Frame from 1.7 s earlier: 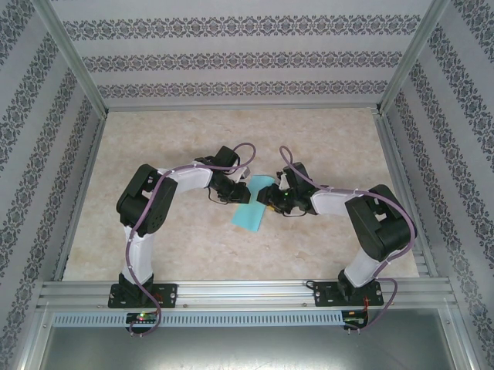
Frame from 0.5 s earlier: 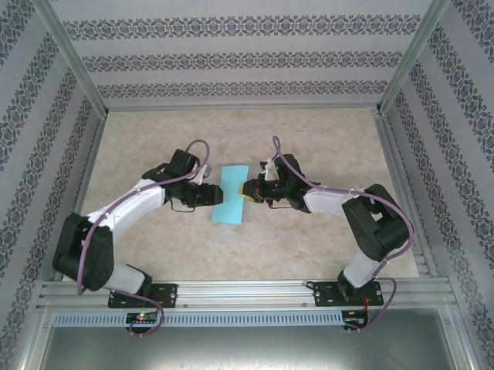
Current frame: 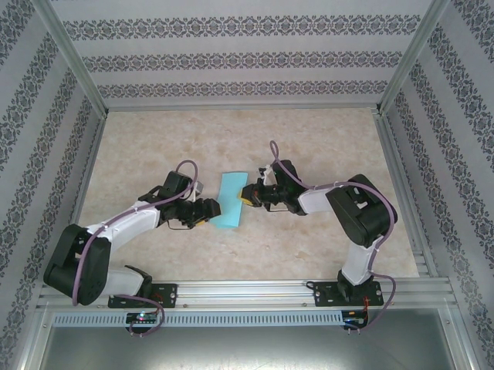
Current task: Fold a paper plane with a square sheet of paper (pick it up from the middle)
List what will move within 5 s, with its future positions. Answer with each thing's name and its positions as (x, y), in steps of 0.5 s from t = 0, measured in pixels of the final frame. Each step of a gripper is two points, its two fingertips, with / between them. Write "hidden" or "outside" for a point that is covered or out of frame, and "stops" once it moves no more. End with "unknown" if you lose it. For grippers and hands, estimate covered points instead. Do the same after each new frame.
light blue folded paper: (229, 200) (231, 199) (233, 200) (234, 203) (240, 204) (247, 206) (251, 209) stops
robot's left gripper: (208, 219)/(220, 214) (211, 220)/(223, 213) (215, 218)/(222, 214) (219, 212)/(219, 212) (227, 215)/(227, 215) (228, 215)/(228, 215) (233, 216)/(233, 216) (237, 216)/(237, 216) (244, 215)/(244, 215) (250, 214)/(250, 214) (254, 213)/(254, 213)
robot's right gripper: (239, 197)/(239, 197) (241, 197)/(241, 198) (241, 196)/(241, 196) (242, 199)/(242, 199) (245, 203)/(246, 205) (254, 201)/(263, 205) (268, 198)/(274, 201) (267, 206)/(269, 207) stops

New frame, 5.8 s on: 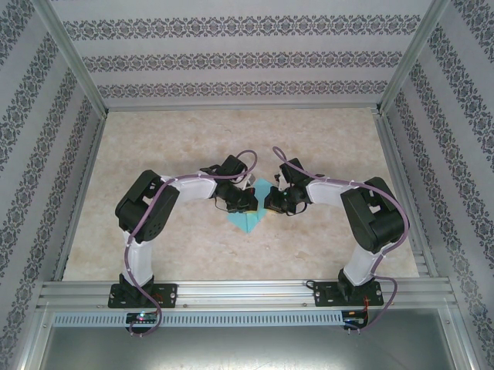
robot's left gripper: (257, 211)/(257, 211) (257, 212)/(257, 212) (258, 212)/(258, 212) (259, 211)/(263, 210) (259, 210)/(265, 208) (260, 210)/(260, 210) (260, 210)/(260, 210) (259, 207)/(260, 207) (252, 202)/(253, 201) stops

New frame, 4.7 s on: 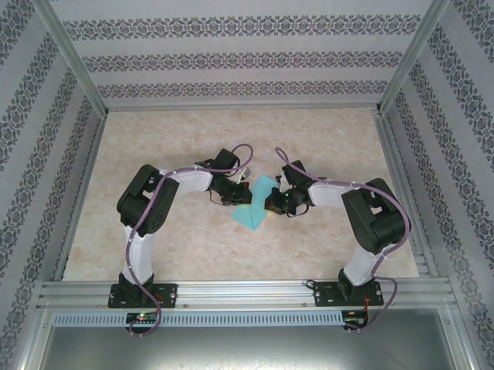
robot's right gripper: (266, 209)/(266, 209) (258, 204)/(259, 204) (251, 218)/(252, 219) (254, 222)/(255, 222) (254, 223)/(254, 223) (255, 228)/(255, 228) (249, 220)/(250, 220) (254, 226)/(254, 227) (251, 214)/(252, 214) (250, 216)/(251, 217) (253, 220)/(253, 220)

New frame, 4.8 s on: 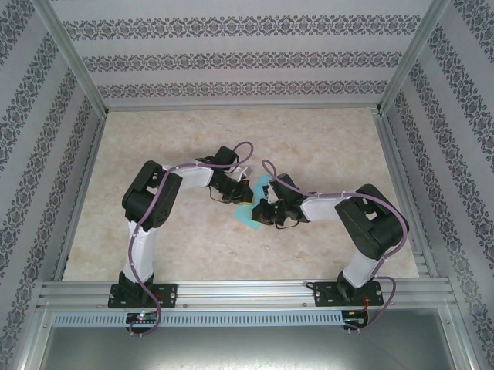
light blue folded paper: (260, 202) (260, 202) (260, 205) (259, 208) (259, 210) (258, 210) (258, 210) (257, 204) (257, 193) (258, 188) (259, 186)
robot's left gripper: (252, 203)/(252, 203) (252, 202)/(252, 202) (249, 194)/(250, 194) (244, 190)/(245, 190) (247, 202)/(248, 202) (243, 210)/(249, 210) (240, 205)/(249, 204) (232, 204)/(243, 200) (243, 187)/(251, 178) (253, 184)/(260, 176) (254, 185)/(260, 179)
robot's right gripper: (252, 219)/(253, 219) (252, 220)/(253, 220) (253, 221)/(253, 221) (252, 228)/(253, 228) (258, 217)/(262, 219) (266, 212)/(274, 215) (256, 216)/(262, 218) (255, 209)/(255, 209) (254, 193)/(254, 193) (257, 189)/(257, 189) (260, 189)/(260, 189)

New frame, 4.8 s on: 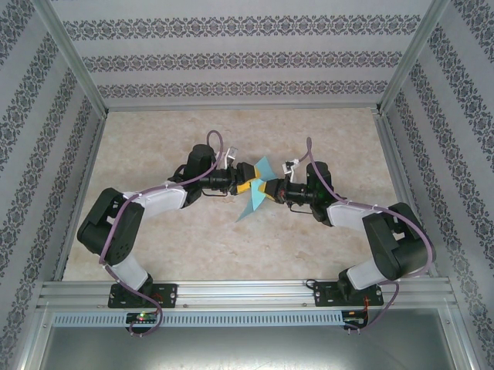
light blue folded paper: (259, 187) (259, 186) (260, 185) (262, 184) (266, 181) (266, 182) (266, 184) (271, 186) (294, 195) (283, 200) (266, 203)
robot's left gripper: (254, 184)/(260, 176) (254, 187)/(258, 183) (256, 187)/(256, 187) (256, 185)/(257, 185) (261, 182)/(261, 182) (260, 186)/(260, 185) (260, 186)/(261, 185) (255, 190)/(262, 184) (241, 185)/(250, 178) (215, 190)/(225, 182) (204, 195)/(214, 186)
robot's right gripper: (259, 189)/(259, 189) (260, 189)/(260, 189) (259, 189)/(261, 191) (267, 192)/(274, 201) (258, 189)/(264, 201) (261, 189)/(264, 197) (262, 191)/(264, 195) (269, 201)/(269, 201) (295, 203)/(295, 203) (281, 207)/(283, 206) (249, 218)/(259, 216)

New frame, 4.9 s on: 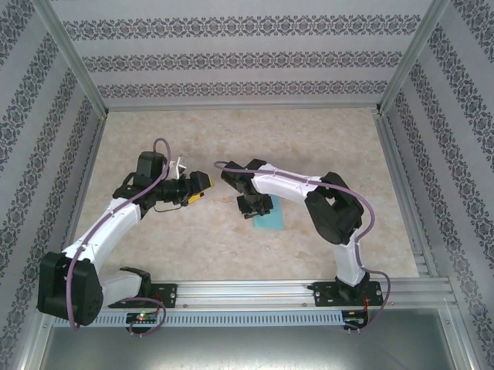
robot's left gripper: (204, 193)/(214, 185) (213, 202)/(223, 194) (244, 197)/(250, 194) (256, 198)/(261, 196) (259, 205)/(264, 204) (259, 205)/(264, 204) (257, 199)/(262, 199) (248, 197)/(253, 197) stops
robot's right gripper: (254, 216)/(262, 214) (250, 206)/(263, 208) (275, 212)/(287, 216) (273, 215)/(276, 217) (272, 217)/(272, 218) (266, 214)/(266, 214) (266, 213)/(266, 213) (264, 209)/(264, 210) stops

